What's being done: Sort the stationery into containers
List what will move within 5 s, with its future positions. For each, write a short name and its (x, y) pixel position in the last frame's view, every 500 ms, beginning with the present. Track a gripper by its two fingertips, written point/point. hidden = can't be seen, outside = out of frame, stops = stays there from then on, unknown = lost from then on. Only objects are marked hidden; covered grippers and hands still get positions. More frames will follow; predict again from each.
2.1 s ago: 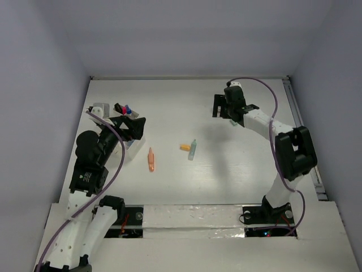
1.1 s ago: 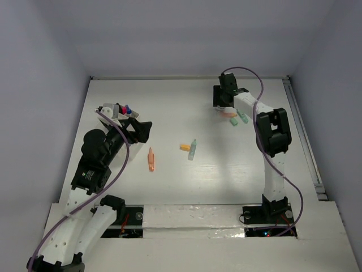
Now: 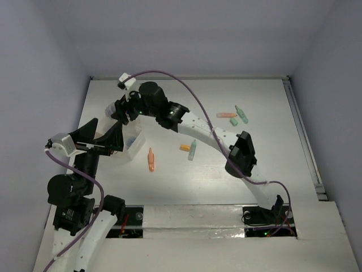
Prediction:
small clear tub of paper clips: (112, 111) hidden hidden (113, 127) hidden hidden (110, 130) stops
robot's left gripper: (97, 117)/(121, 119) (99, 118)/(122, 119) (99, 118)/(123, 119) (99, 118)/(123, 119) (104, 115)/(127, 117) (137, 123)/(154, 125) (155, 134)/(168, 135) (160, 136)/(173, 138) stops
robot's right gripper: (112, 115)/(119, 105) (113, 130)/(120, 120) (115, 132)/(122, 122) (115, 136)/(125, 125) (116, 129)/(127, 118) (177, 118)/(183, 115) (232, 117)/(241, 117) (222, 111)/(234, 111) (213, 113)/(227, 115) (213, 113)/(228, 116) (215, 110)/(228, 111)

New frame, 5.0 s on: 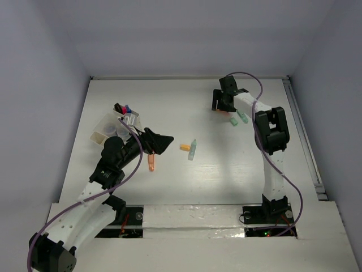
peach highlighter with yellow-orange tip: (223, 112) (223, 112) (222, 113) (218, 113) (180, 114) (178, 119) (176, 119) (172, 122) (162, 127) (161, 129) (160, 131)
robot's left gripper: (160, 135)/(173, 137) (159, 135)/(172, 137) (158, 135)/(171, 137) (165, 136)/(177, 138) (175, 135)/(186, 136) (173, 129)/(181, 129) (178, 126)/(181, 127) (174, 130)/(176, 131) (162, 136)/(164, 136) stops
robot's right gripper: (215, 110)/(228, 111) (217, 113)/(226, 112) (218, 112)/(226, 111) (217, 112)/(220, 111) (177, 111)/(181, 110) (175, 118)/(178, 117) (172, 119)/(175, 118) (171, 121)/(180, 118) (180, 146)/(189, 143) (176, 157)/(186, 155) (176, 151)/(187, 149)

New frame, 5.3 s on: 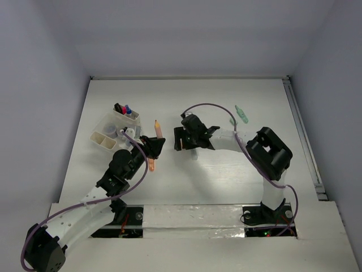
peach highlighter with yellow-orange tip: (159, 131) (159, 131) (160, 132) (161, 132) (162, 133) (163, 133) (163, 133) (161, 132) (162, 133) (166, 135) (168, 137)
yellow-orange highlighter cap: (185, 147) (183, 145) (178, 140) (170, 129) (162, 119) (158, 116) (158, 117) (156, 119) (160, 123) (164, 123) (166, 126)
robot's left gripper: (161, 137)/(163, 138) (161, 137)/(163, 138) (161, 137)/(163, 138) (162, 139)/(164, 139) (166, 140)/(168, 140) (166, 140)/(168, 140) (166, 140)/(168, 140) (164, 138)/(166, 139) (164, 141)/(166, 141) (168, 142)/(170, 142) (170, 143)/(172, 144)
robot's right gripper: (175, 147)/(187, 145) (179, 144)/(186, 142) (180, 142)/(183, 141) (174, 112)/(178, 112) (159, 110)/(162, 109) (156, 114)/(159, 113) (155, 115)/(158, 114) (153, 118)/(156, 117) (157, 123)/(160, 122) (160, 125)/(163, 124) (163, 128)/(165, 126)

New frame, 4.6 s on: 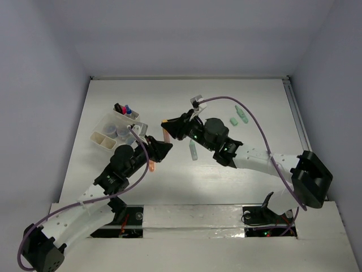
peach highlighter with yellow-orange tip: (166, 135) (168, 137) (166, 139) (163, 138) (150, 133) (135, 131) hidden hidden hidden hidden hidden
yellow-orange highlighter cap: (165, 124) (166, 126) (166, 128) (165, 128) (150, 122) (133, 121) (117, 120) (105, 121) (102, 127) hidden hidden
robot's left gripper: (168, 142)/(170, 142) (170, 144)/(172, 145) (167, 146)/(169, 147) (162, 145)/(165, 146) (152, 140)/(155, 141) (131, 132)/(150, 136) (88, 127)/(111, 128) (88, 122)/(113, 120) (83, 125)/(107, 121) (86, 123)/(111, 119) (98, 118)/(123, 117)
robot's right gripper: (161, 125)/(164, 124) (163, 129)/(165, 127) (163, 132)/(166, 131) (162, 131)/(164, 130) (147, 124)/(149, 122) (129, 122)/(132, 120) (116, 128)/(119, 126) (97, 116)/(99, 114) (96, 126)/(99, 123) (98, 136)/(104, 128) (122, 126)/(126, 123)

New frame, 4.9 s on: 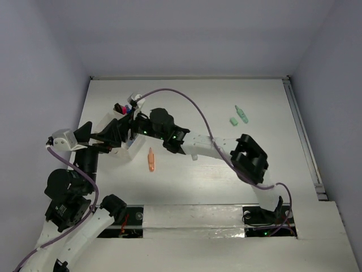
green highlighter cap: (234, 121) hidden (234, 121) (234, 121) (234, 121) (219, 121) (182, 119) (178, 121) (207, 115) (217, 127) (217, 128)
robot's left gripper: (91, 120)/(116, 118) (135, 122)/(156, 129) (143, 125)/(163, 134) (144, 125)/(163, 134) (142, 124)/(162, 132) (146, 125)/(165, 133) (152, 126)/(164, 130) (156, 128)/(164, 129) (177, 147)/(190, 147) (189, 152)/(200, 152) (190, 147)/(196, 147)
robot's right gripper: (109, 130)/(115, 123) (215, 122)/(216, 122) (239, 114)/(250, 116) (233, 120)/(244, 120) (229, 120)/(236, 120) (224, 120)/(227, 120) (170, 111)/(173, 110) (169, 116)/(172, 116) (205, 108)/(209, 108) (216, 120)/(219, 120) (215, 122)/(219, 121)

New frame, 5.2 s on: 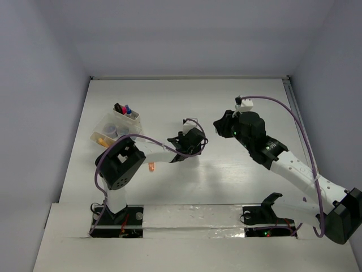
green highlighter cap: (217, 129) (217, 129) (216, 127) (208, 120) (196, 113) (191, 112) (190, 114) (190, 114) (192, 113) (188, 120) (189, 128)
pale green highlighter: hidden hidden hidden (194, 130) (190, 130) (188, 131) (188, 131) (188, 129) (190, 126) (189, 133) (189, 141)
robot's left gripper: (189, 148)/(197, 148) (186, 152)/(193, 153) (188, 152)/(191, 153) (189, 131)/(192, 131) (188, 135)/(189, 137) (188, 137)/(188, 138) (187, 137)/(187, 139) (186, 133)/(187, 136) (188, 130)/(189, 133) (189, 137)/(190, 140) (187, 144)/(188, 146)
robot's right gripper: (216, 121)/(219, 121) (216, 121)/(219, 121) (216, 122)/(219, 122) (205, 112)/(208, 111) (193, 104)/(194, 102) (191, 106)/(191, 103) (190, 110)/(189, 108) (192, 111)/(190, 109) (192, 111)/(191, 109) (185, 119)/(185, 117) (187, 129)/(187, 126)

